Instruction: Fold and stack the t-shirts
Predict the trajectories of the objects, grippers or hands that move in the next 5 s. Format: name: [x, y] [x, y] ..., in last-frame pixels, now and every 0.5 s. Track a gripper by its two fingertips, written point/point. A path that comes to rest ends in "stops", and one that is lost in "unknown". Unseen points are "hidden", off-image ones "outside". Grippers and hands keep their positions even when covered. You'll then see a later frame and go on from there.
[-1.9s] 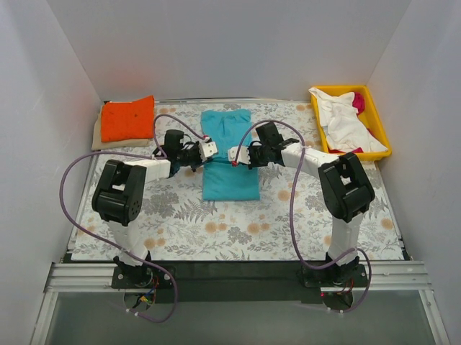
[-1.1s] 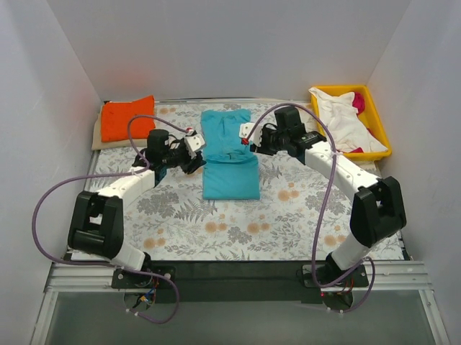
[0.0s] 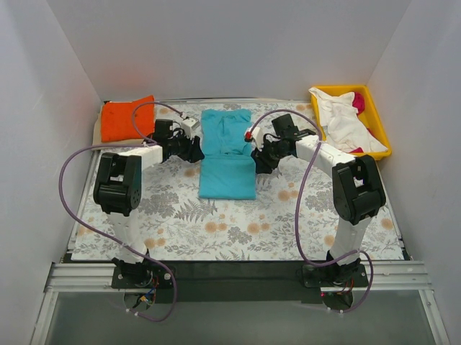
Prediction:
teal t-shirt: [227, 156] [227, 156] [227, 156] [226, 159] [224, 170] [220, 183] [220, 181] [221, 179] [221, 177] [220, 175] [219, 172]
robot's left gripper: [198, 153]/[205, 157] [197, 172]/[201, 182] [204, 185]/[206, 197] [206, 195]/[206, 198] [203, 207]/[203, 210] [199, 206]/[199, 209] [193, 177]/[194, 179] [194, 164]/[195, 166] [193, 154]/[194, 156] [193, 154]/[195, 156] [191, 142]/[196, 147]
robot's right gripper: [256, 172]/[259, 165] [256, 200]/[256, 186] [253, 203]/[252, 191] [251, 196]/[251, 195] [253, 207]/[253, 206] [250, 193]/[250, 192] [248, 175]/[248, 174] [245, 158]/[245, 157] [240, 149]/[240, 148] [240, 151]/[240, 150] [240, 147]/[241, 140]

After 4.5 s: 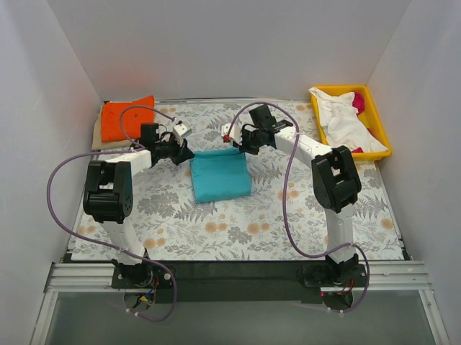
teal t-shirt: [220, 175] [219, 172] [218, 169] stops
robot's left gripper: [193, 154]/[195, 156] [191, 142]/[196, 147] [188, 133]/[193, 135] [199, 149]/[203, 148] [199, 142]/[202, 140] [212, 169]/[214, 166] [201, 183]/[202, 180] [164, 152]/[169, 150] [137, 166]/[144, 159] [143, 178]/[149, 170] [157, 179]/[164, 173]
robot's right gripper: [240, 151]/[240, 150] [240, 147]/[241, 140] [243, 129]/[247, 121] [231, 150]/[235, 147] [235, 141]/[241, 139] [229, 167]/[232, 166] [236, 180]/[239, 180] [233, 143]/[241, 137] [192, 153]/[201, 146] [189, 163]/[196, 156] [194, 161]/[195, 161]

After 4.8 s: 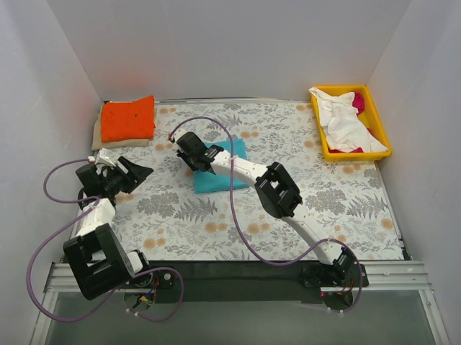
teal t-shirt: [220, 167] [222, 168] [223, 169] [223, 167] [224, 166] [209, 154] [187, 139] [166, 124] [161, 118] [155, 113] [150, 106]
robot's left gripper: [146, 177]/[153, 169] [175, 186]/[184, 180] [194, 174]/[204, 168] [202, 166]/[209, 161] [207, 162]/[211, 159] [201, 151]/[203, 150] [170, 135]/[172, 135] [151, 114]/[154, 114] [137, 104]/[140, 104] [141, 101]/[144, 101] [141, 91]/[144, 91]
robot's right gripper: [193, 163]/[196, 160] [197, 160]/[197, 159] [199, 159]/[199, 159] [199, 157]/[200, 157] [200, 154]/[200, 154] [212, 136]/[226, 134] [242, 124]/[263, 119] [245, 131]/[265, 126] stops

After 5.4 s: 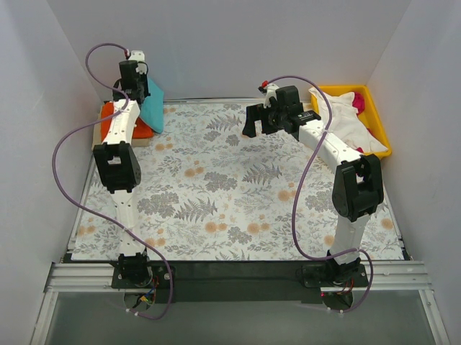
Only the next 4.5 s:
teal t-shirt: [148, 105] [134, 101] [131, 110] [129, 113] [127, 113] [125, 113] [123, 113] stops
robot's left gripper: [139, 89]/[142, 89] [118, 92]/[121, 91] [114, 111]/[117, 111] [113, 113]/[115, 113] [110, 112]/[113, 112] [102, 108]/[112, 109] [88, 91]/[98, 90] [105, 115]/[108, 114] [95, 126]/[103, 124] [93, 97]/[118, 93]
robot's right gripper: [244, 132]/[264, 126] [244, 133]/[264, 127] [243, 136]/[262, 131] [242, 137]/[261, 131] [241, 137]/[260, 132] [240, 138]/[259, 133] [241, 141]/[260, 135] [243, 145]/[262, 138] [243, 145]/[262, 138] [264, 140]/[285, 130]

